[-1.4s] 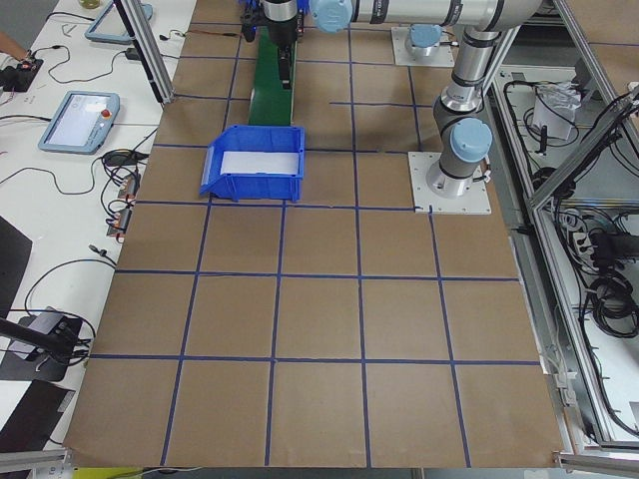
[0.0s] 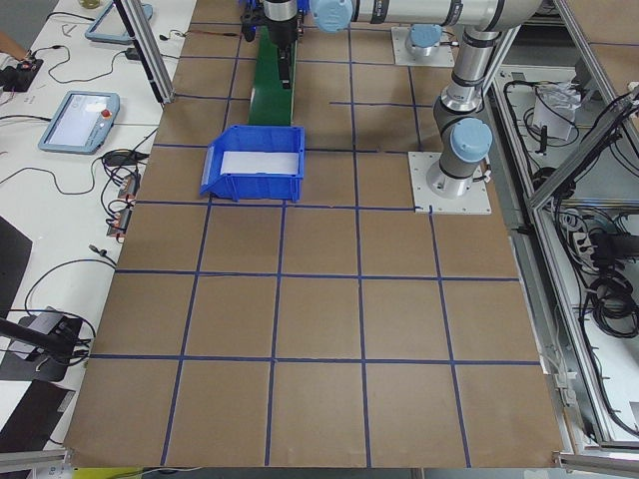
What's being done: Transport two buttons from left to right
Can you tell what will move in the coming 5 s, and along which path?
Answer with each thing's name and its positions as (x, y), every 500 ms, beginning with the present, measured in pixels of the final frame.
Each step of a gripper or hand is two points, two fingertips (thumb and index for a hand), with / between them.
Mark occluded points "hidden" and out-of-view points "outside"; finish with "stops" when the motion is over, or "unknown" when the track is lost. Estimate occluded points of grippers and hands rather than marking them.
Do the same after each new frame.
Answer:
human hand: (29, 54)/(25, 60) (29, 53)/(25, 59) (29, 53)/(25, 59) (23, 52)/(19, 59) (16, 51)/(11, 58) (12, 52)/(7, 59) (16, 54)/(10, 62) (21, 58)/(12, 66) outside outside outside
robot's right gripper: (284, 18)/(264, 16) (282, 18)/(264, 17) (275, 14)/(267, 13) outside outside outside outside outside outside outside outside

